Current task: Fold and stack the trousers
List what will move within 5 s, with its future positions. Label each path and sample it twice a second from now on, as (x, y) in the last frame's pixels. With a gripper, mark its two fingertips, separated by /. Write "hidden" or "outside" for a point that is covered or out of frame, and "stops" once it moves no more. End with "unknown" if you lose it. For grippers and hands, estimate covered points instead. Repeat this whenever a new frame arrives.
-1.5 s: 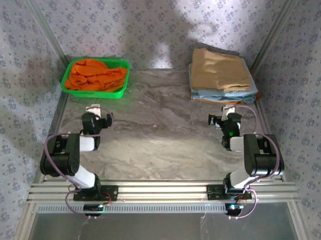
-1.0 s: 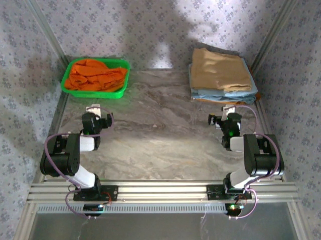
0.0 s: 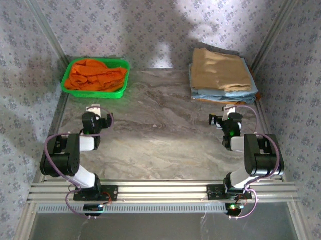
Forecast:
orange trousers: (95, 77) (95, 77) (95, 77) (95, 77) (95, 77) (94, 76) (93, 72) (95, 66) (112, 65) (137, 109) (137, 109)
robot's left gripper: (92, 115)/(108, 114) (72, 89)/(91, 82) (72, 98)/(87, 87) (89, 83)/(105, 77) (97, 83)/(113, 81) (101, 86)/(112, 84) (104, 83)/(106, 83) (89, 53)/(92, 52) (144, 49)/(147, 50) (146, 108)/(164, 120) (82, 100)/(99, 91)
robot's right gripper: (213, 114)/(230, 114) (213, 90)/(232, 94) (208, 106)/(223, 114) (196, 113)/(211, 119) (192, 113)/(208, 118) (193, 113)/(209, 118) (195, 112)/(211, 117) (196, 111)/(212, 117) (195, 108)/(210, 114) (200, 108)/(215, 115) (178, 118)/(194, 121)

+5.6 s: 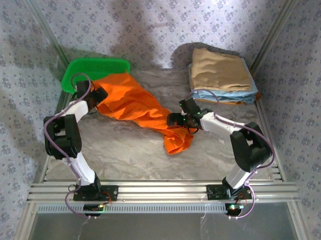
orange trousers: (137, 109) (137, 109) (136, 108) (144, 105) (147, 121) (144, 135) (137, 139) (136, 138) (134, 138) (128, 135) (109, 129)
robot's left gripper: (93, 102)/(103, 94) (99, 96)/(99, 95) (98, 87)/(98, 87) (118, 71)/(118, 71) (126, 89)/(126, 89) (90, 120)/(111, 115) (158, 129)/(173, 135) (195, 146)/(208, 159) (185, 148)/(185, 148) (179, 115)/(180, 116) (84, 103)/(85, 103)
robot's right gripper: (170, 121)/(186, 123) (169, 121)/(185, 123) (170, 121)/(186, 122) (170, 124)/(186, 126) (178, 124)/(194, 127) (193, 120)/(210, 125) (217, 125)/(232, 136) (228, 122)/(238, 137) (228, 120)/(237, 135) (220, 120)/(231, 134) (177, 118)/(192, 124)

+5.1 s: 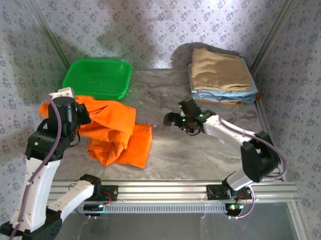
orange trousers: (105, 128) (106, 131) (118, 127) (145, 114) (154, 112) (152, 119) (151, 121) (151, 121) (152, 123) (154, 126) (157, 127)
robot's left gripper: (80, 107)/(80, 107) (78, 110)/(79, 109) (79, 107)/(80, 107) (87, 101)/(88, 100) (81, 85)/(82, 85) (76, 123)/(77, 123) (73, 130)/(74, 130) (72, 131)/(73, 131) (72, 131)/(72, 131) (70, 129)/(70, 128) (76, 101)/(77, 101)
robot's right gripper: (166, 122)/(182, 127) (141, 134)/(153, 134) (156, 127)/(157, 127) (209, 102)/(209, 102) (232, 83)/(233, 84) (225, 133)/(233, 142) (196, 103)/(209, 109) (183, 96)/(196, 100) (192, 102)/(193, 102) (200, 103)/(200, 103) (218, 73)/(218, 73)

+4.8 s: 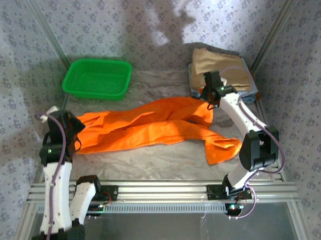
orange trousers: (156, 128) (158, 125) (151, 129) (138, 137) (135, 137) (135, 137) (135, 137) (135, 137) (135, 137) (135, 137) (139, 135)
robot's left gripper: (72, 122)/(73, 121) (70, 84)/(71, 84) (59, 146)/(67, 130) (90, 124)/(100, 112) (105, 137)/(118, 127) (94, 159)/(107, 145) (91, 154)/(95, 149) (92, 147)/(93, 147) (91, 145)/(98, 138) (96, 148)/(103, 144) (94, 138)/(94, 137)
robot's right gripper: (209, 97)/(210, 97) (235, 67)/(235, 67) (226, 132)/(233, 140) (212, 119)/(222, 128) (195, 116)/(204, 125) (194, 119)/(204, 128) (199, 123)/(210, 132) (198, 125)/(198, 125) (200, 120)/(200, 120) (199, 120)/(199, 121) (203, 120)/(203, 120)

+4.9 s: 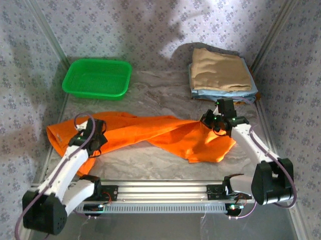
orange trousers: (135, 137) (152, 130) (157, 112) (161, 111) (163, 110) (163, 110) (162, 109) (161, 113) (157, 126) stops
robot's left gripper: (96, 141)/(96, 141) (87, 115)/(88, 115) (99, 85)/(100, 85) (78, 84)/(92, 77) (100, 138)/(112, 132) (102, 137)/(112, 132) (108, 127)/(109, 126) (104, 121)/(104, 121) (91, 123)/(94, 121) (138, 148)/(148, 150) (156, 149)/(163, 153)
robot's right gripper: (201, 120)/(202, 120) (214, 113)/(215, 113) (217, 84)/(217, 84) (197, 88)/(208, 92) (189, 133)/(201, 135) (193, 146)/(204, 148) (204, 146)/(205, 146) (230, 131)/(231, 131) (242, 127)/(242, 127) (235, 131)/(235, 131) (233, 132)/(234, 132)

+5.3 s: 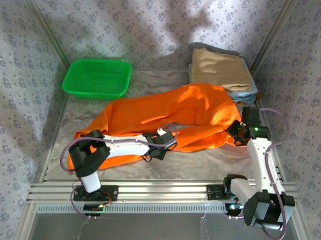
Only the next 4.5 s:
orange trousers: (155, 126) (155, 126) (154, 126) (153, 125) (153, 125) (154, 125) (159, 130) (162, 135) stops
robot's left gripper: (157, 150)/(157, 151) (150, 135)/(150, 135) (137, 114)/(137, 114) (131, 137)/(131, 137) (132, 137)/(132, 137) (134, 129)/(134, 129) (148, 157)/(149, 158) (144, 164)/(156, 174) (117, 150)/(128, 146) (109, 154)/(118, 146)
robot's right gripper: (233, 132)/(233, 132) (232, 126)/(232, 126) (227, 107)/(228, 107) (220, 122)/(229, 129) (212, 114)/(214, 117) (219, 94)/(219, 94) (244, 127)/(245, 128) (234, 131)/(238, 137) (199, 145)/(200, 145) (209, 150)/(210, 150)

